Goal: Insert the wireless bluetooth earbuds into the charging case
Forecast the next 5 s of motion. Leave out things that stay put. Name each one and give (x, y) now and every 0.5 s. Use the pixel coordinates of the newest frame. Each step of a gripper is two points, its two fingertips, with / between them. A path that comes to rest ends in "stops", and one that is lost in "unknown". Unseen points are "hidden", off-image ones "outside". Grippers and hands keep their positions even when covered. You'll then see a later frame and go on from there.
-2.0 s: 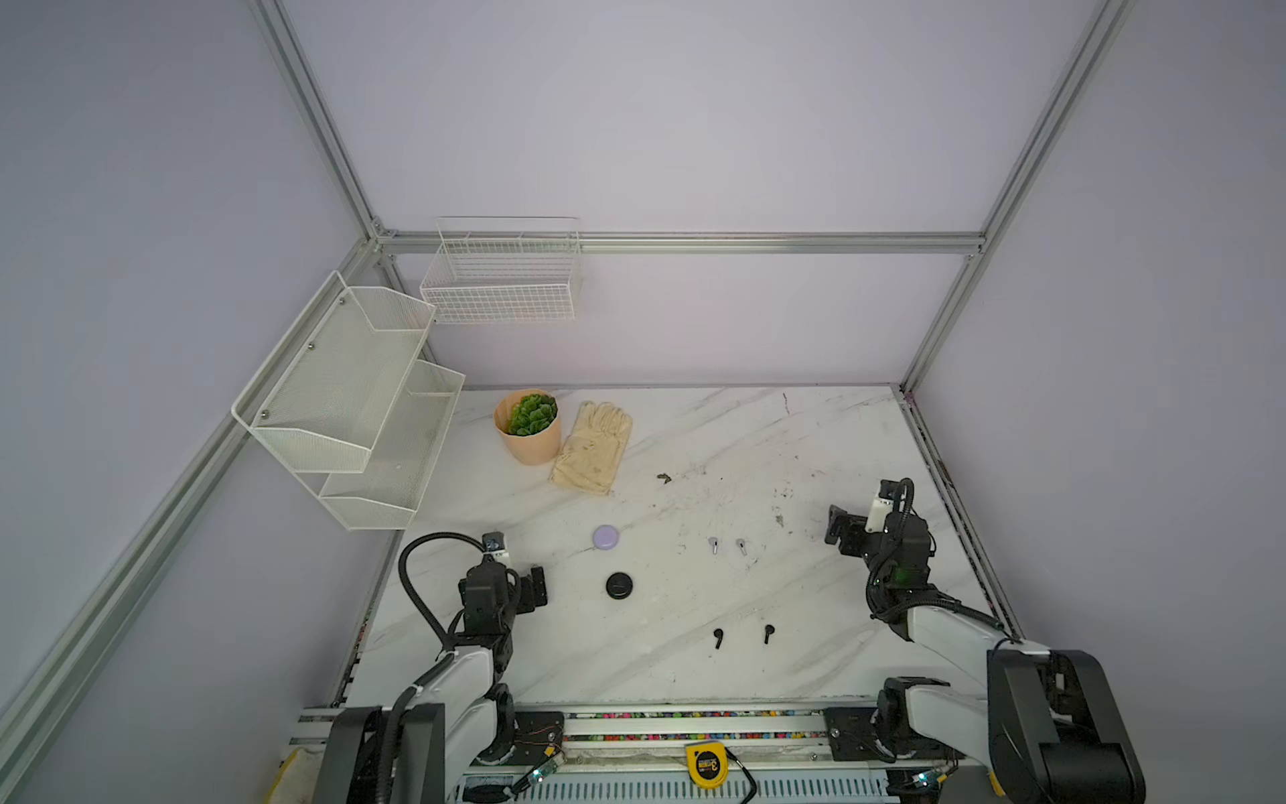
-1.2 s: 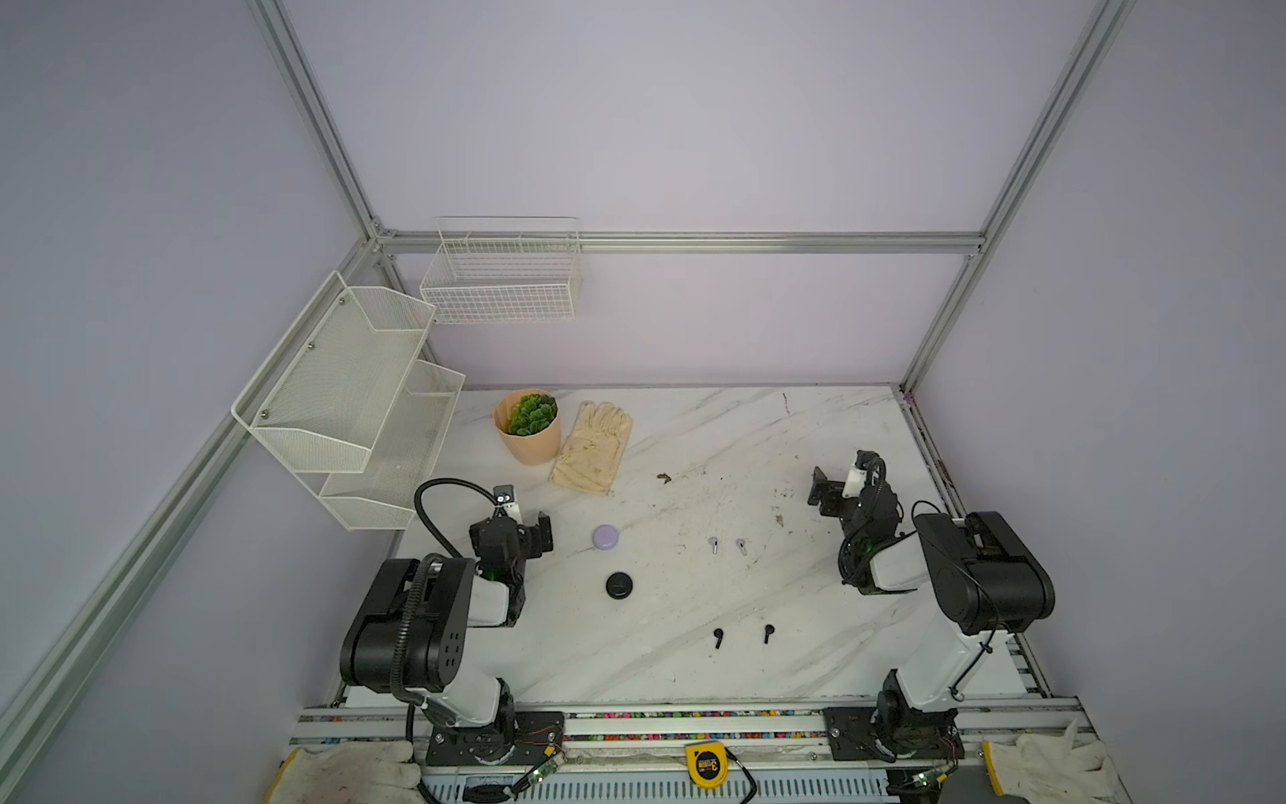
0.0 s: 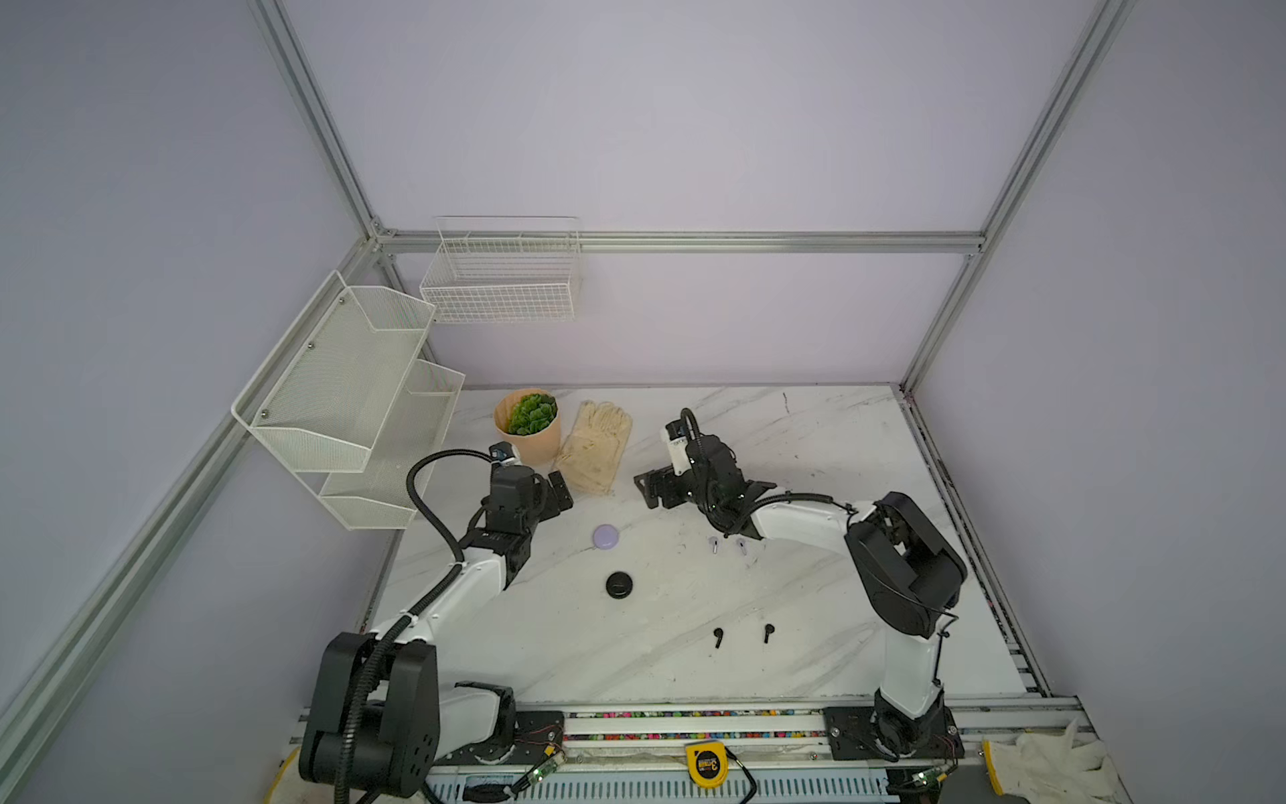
robot's left gripper: (511, 497)/(559, 480) (528, 531)/(569, 506) (542, 538)/(580, 512) (544, 538)/(582, 512) (547, 537)/(584, 510) (551, 534)/(587, 507) (553, 532)/(589, 505) (558, 535)/(592, 507) (576, 522)/(602, 495) (574, 532)/(599, 502) (570, 533)/(597, 502)
robot's right gripper: (637, 478)/(673, 466) (606, 544)/(626, 514) (602, 553)/(623, 520) (599, 545)/(622, 515) (608, 543)/(636, 513) (608, 546)/(633, 509) (602, 541)/(628, 507) (604, 535)/(624, 511) (620, 524)/(635, 503) (598, 523)/(625, 495) (598, 532)/(630, 507)

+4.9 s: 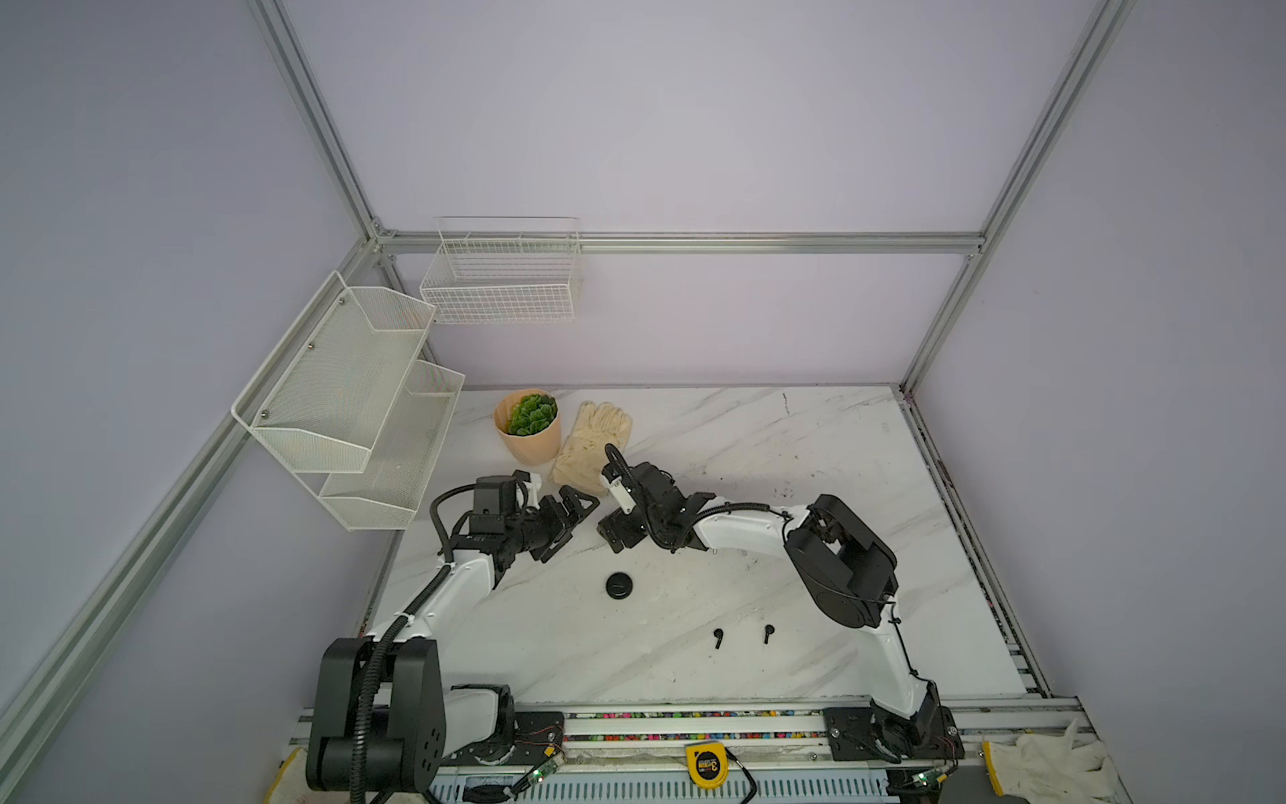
purple charging case: (617, 525) (619, 525) (620, 525) (637, 518) (652, 517) (655, 522) (655, 518) (649, 511) (646, 512) (648, 507) (657, 494)
robot's left gripper: (571, 533)/(597, 503) (569, 533)/(596, 502) (568, 533)/(595, 502) (569, 537)/(594, 506) (593, 533)/(614, 512) (628, 526)/(641, 515) (637, 519)/(645, 512) (641, 521)/(648, 515) (642, 523)/(647, 519) (644, 522)/(649, 520) (652, 500)/(656, 502)
robot's right gripper: (598, 531)/(630, 506) (605, 532)/(627, 514) (607, 532)/(626, 515) (628, 524)/(645, 506) (646, 533)/(658, 509) (646, 536)/(657, 512) (644, 533)/(655, 509) (641, 525)/(651, 501) (641, 527)/(652, 501) (647, 527)/(665, 489) (673, 508)/(693, 472)

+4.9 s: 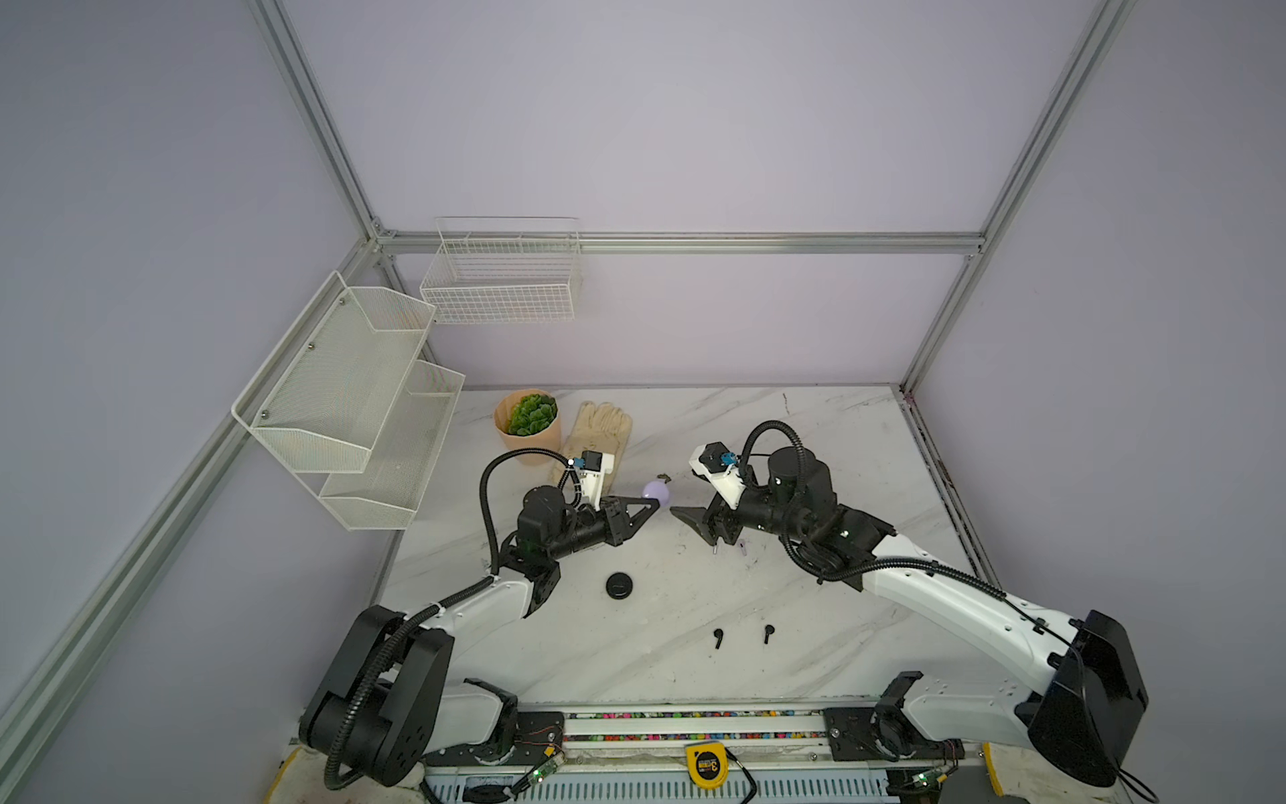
robot's left gripper: (652, 503)/(656, 504) (654, 512)/(658, 516) (658, 510)/(662, 517) (659, 511)/(663, 518) (658, 510)/(662, 517) (658, 512)/(662, 518) (660, 516)/(664, 522) stops
robot's right gripper: (671, 511)/(692, 474) (668, 489)/(685, 449) (674, 503)/(687, 461) (666, 510)/(676, 468) (667, 496)/(680, 456) (666, 493)/(679, 455) (687, 470)/(698, 446) (674, 498)/(679, 485) (669, 498)/(671, 486) (665, 504)/(666, 495) (664, 504)/(665, 498)

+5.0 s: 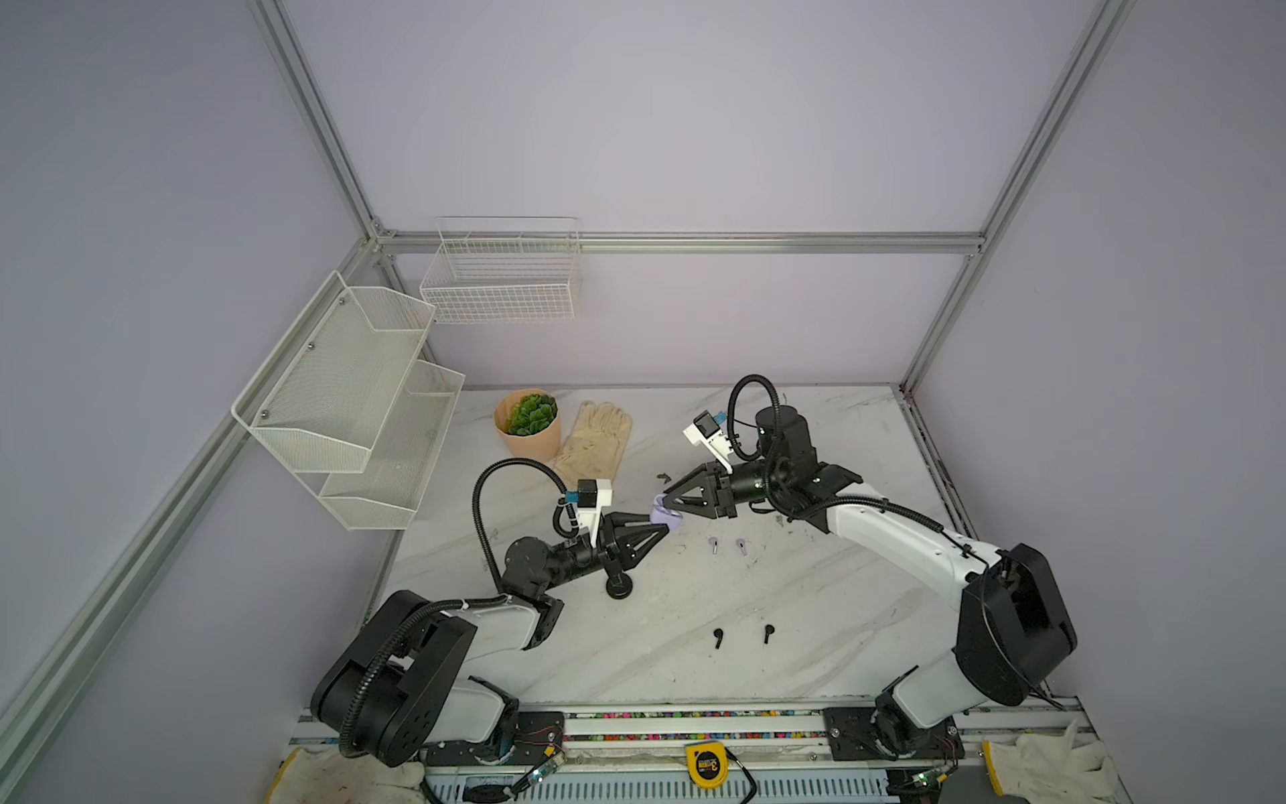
purple charging case: (665, 509) (665, 509) (664, 498) (666, 476) stops
robot's left gripper: (664, 521)/(667, 528) (665, 521)/(667, 529) (660, 509)/(667, 527) (646, 509)/(661, 538) (640, 492)/(657, 519) (651, 477)/(664, 506) (656, 468)/(666, 494) stops
robot's right gripper: (664, 504)/(665, 498) (664, 503)/(664, 499) (661, 490)/(661, 486) (665, 452)/(666, 445) (668, 458)/(669, 450) (669, 464)/(669, 456) (666, 465)/(666, 457) (665, 463)/(665, 455) (664, 464)/(664, 456) (664, 464)/(664, 456) (663, 470)/(665, 443)

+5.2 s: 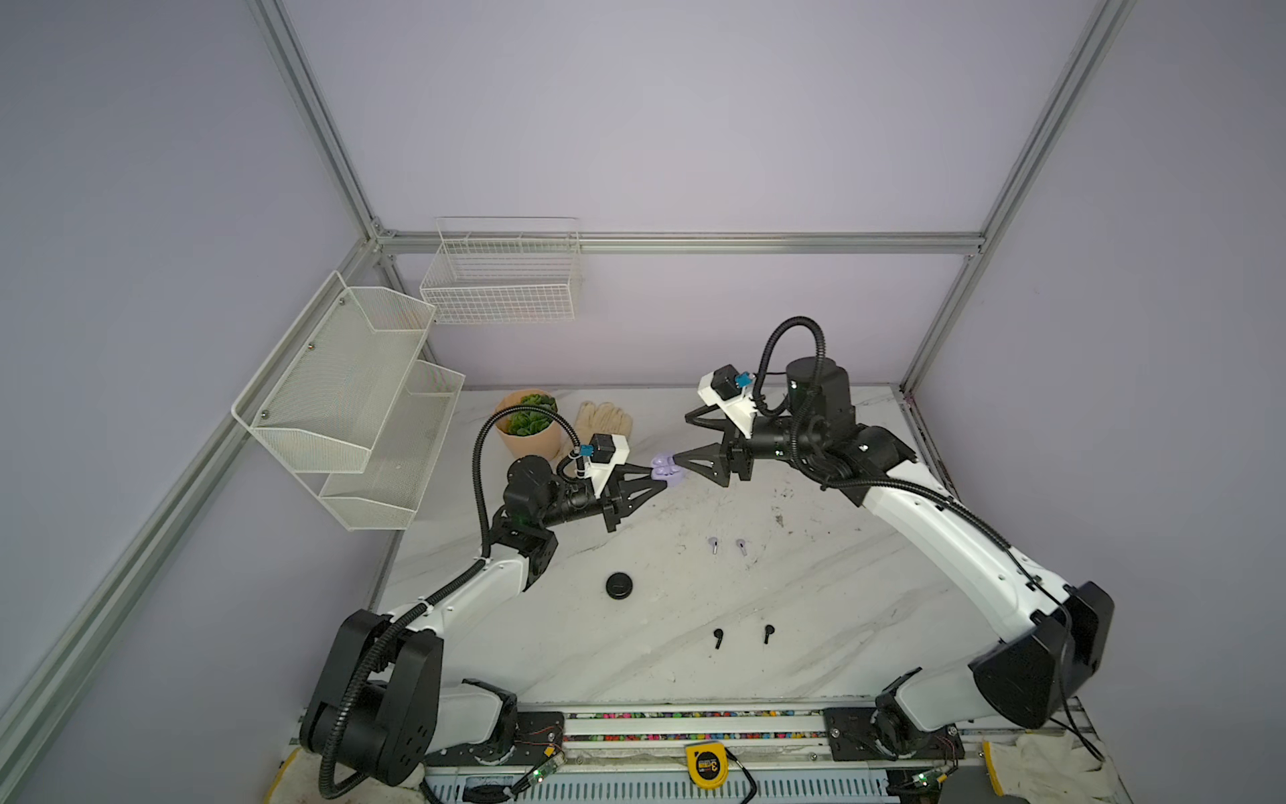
robot's right gripper: (675, 458)/(686, 420) (716, 485)/(745, 482) (703, 529)/(726, 529) (704, 537)/(726, 536) (708, 539)/(723, 540) stops

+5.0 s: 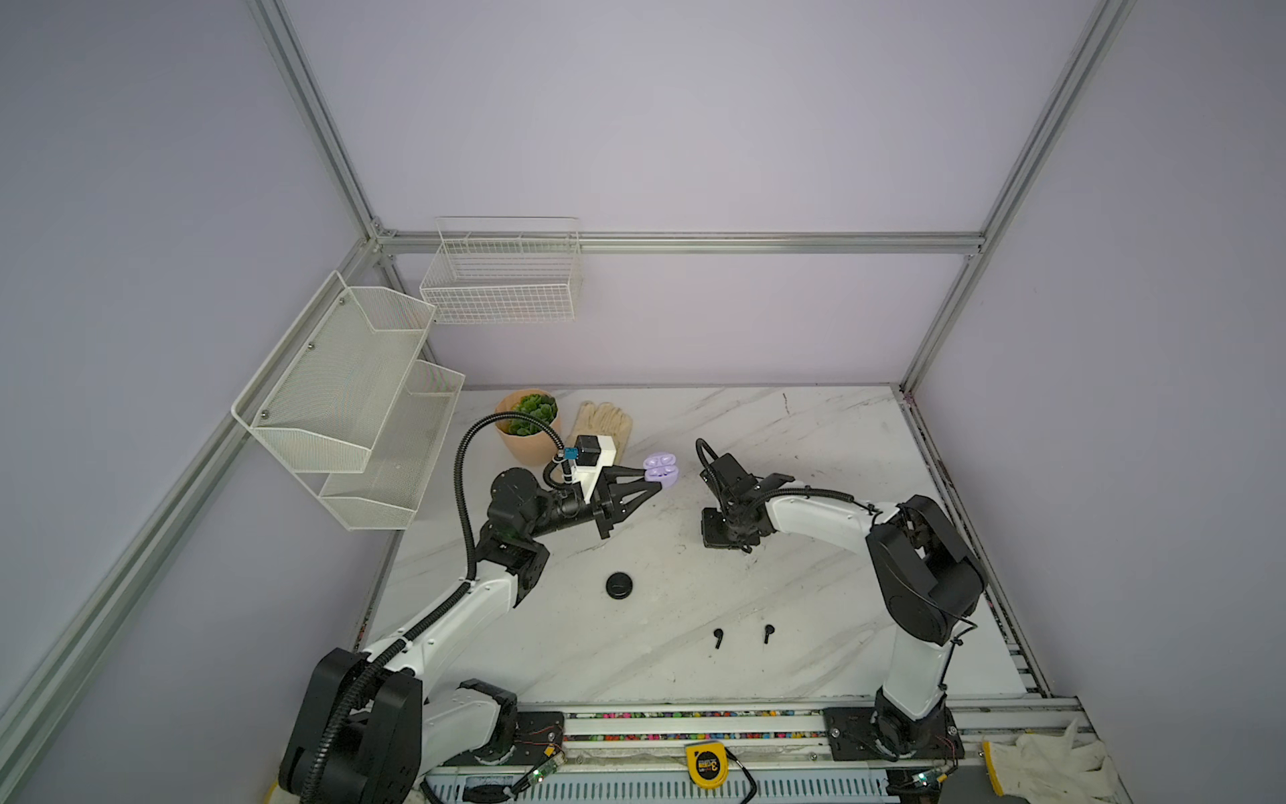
purple earbud: hidden hidden hidden hidden (704, 415) (684, 429) (677, 442) (677, 452) stops
robot's left gripper: (656, 475)/(659, 484) (653, 467)/(657, 475) (651, 455)/(656, 463) (663, 456)/(667, 464) (674, 462)/(678, 469) (680, 466)/(684, 475) stops
robot's right gripper: (712, 539)/(716, 539) (719, 529)/(722, 529) (732, 459)/(734, 459) (734, 417)/(737, 417) (696, 423)/(698, 422) (683, 435)/(685, 434) (679, 453)/(681, 452) stops

